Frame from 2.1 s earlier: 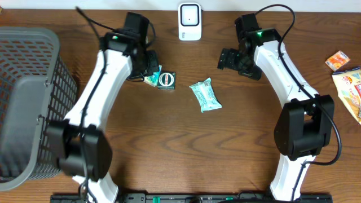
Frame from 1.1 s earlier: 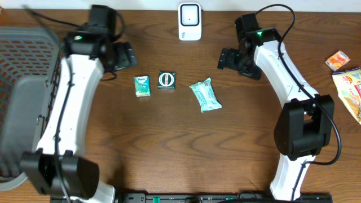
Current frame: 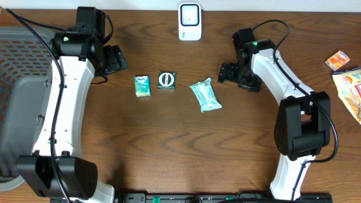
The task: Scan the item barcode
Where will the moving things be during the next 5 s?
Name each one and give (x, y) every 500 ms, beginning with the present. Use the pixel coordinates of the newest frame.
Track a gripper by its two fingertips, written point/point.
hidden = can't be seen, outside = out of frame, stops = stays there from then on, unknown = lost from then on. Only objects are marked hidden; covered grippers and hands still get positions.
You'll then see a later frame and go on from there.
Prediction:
mint green wipes packet: (205, 95) (205, 95) (205, 95) (203, 96) (203, 87) (203, 64) (194, 49) (195, 51) (199, 50) (213, 55) (224, 69)
robot's right gripper: (222, 82)/(247, 89) (209, 96)/(227, 98) (208, 94)/(220, 97) (204, 100)/(208, 101) (206, 100)/(206, 100) (206, 65)/(206, 65) (197, 54)/(197, 54) (197, 58)/(197, 58) (200, 55)/(200, 55) (213, 60)/(213, 60) (232, 77)/(232, 77)

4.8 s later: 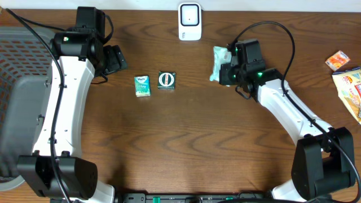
mint green wipes packet: (222, 66) (228, 73) (235, 80) (228, 86) (228, 86) (228, 86) (230, 88) (211, 80) (200, 85) (213, 85) (217, 84)
robot's right gripper: (223, 71)/(223, 71) (239, 82)/(239, 82) (237, 83)/(239, 83) (216, 81)/(234, 80) (214, 82)/(231, 84) (217, 84)/(230, 86) (230, 85)/(230, 85) (206, 78)/(206, 78) (197, 85)/(197, 85) (220, 77)/(225, 82) (218, 81)/(232, 87)

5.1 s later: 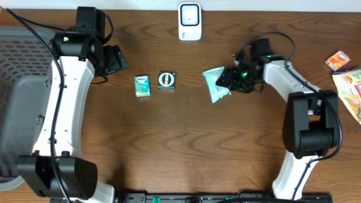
mint green wipes packet: (217, 84) (212, 85) (205, 64) (200, 27) (188, 1) (198, 15) (240, 18) (308, 43) (315, 52) (323, 60) (325, 64)
robot's right gripper: (217, 84)/(229, 88) (213, 88)/(213, 88) (204, 66)/(204, 66) (200, 29)/(200, 29) (192, 4)/(192, 4) (193, 20)/(193, 20) (246, 15)/(246, 15) (319, 44)/(334, 51) (296, 40)/(318, 52) (218, 51)/(238, 56) (164, 71)/(184, 65)

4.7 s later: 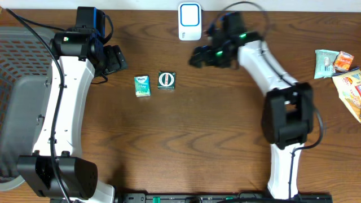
robot's right gripper: (189, 62)/(209, 62) (158, 75)/(178, 70) (157, 76)/(171, 73) (159, 80)/(164, 79) (174, 80)/(174, 80) (168, 73)/(168, 73) (158, 80)/(158, 80) (171, 83)/(171, 83) (155, 81)/(155, 81) (165, 86)/(165, 86) (191, 69)/(191, 69)

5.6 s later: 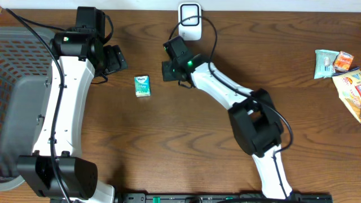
dark square box with white ring logo: hidden hidden (207, 67) (207, 67) hidden hidden (215, 64) (215, 64) (215, 64) (214, 64) (211, 63)
robot's right gripper: (170, 72)/(170, 72) (195, 79)/(195, 79) (198, 61)/(198, 61) (189, 54)/(197, 54) (190, 64)/(190, 64) (205, 68)/(205, 68) (211, 48)/(229, 47) (205, 47)/(226, 41) (202, 60)/(221, 51) (204, 65)/(219, 57) (206, 65)/(217, 59)

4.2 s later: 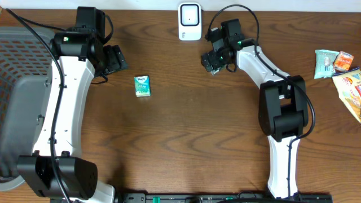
dark square box with white ring logo: (215, 64) (213, 64) (210, 63) (208, 61) (201, 56) (194, 57) (188, 58) (198, 69) (207, 77) (207, 80) (202, 82)
robot's right gripper: (203, 63)/(220, 54) (205, 65)/(218, 58) (206, 64)/(217, 60) (199, 56)/(208, 57) (195, 51)/(197, 54) (191, 51)/(192, 53) (182, 55)/(185, 56) (186, 66)/(197, 66) (200, 74)/(215, 70) (198, 74)/(219, 70) (197, 76)/(211, 73)

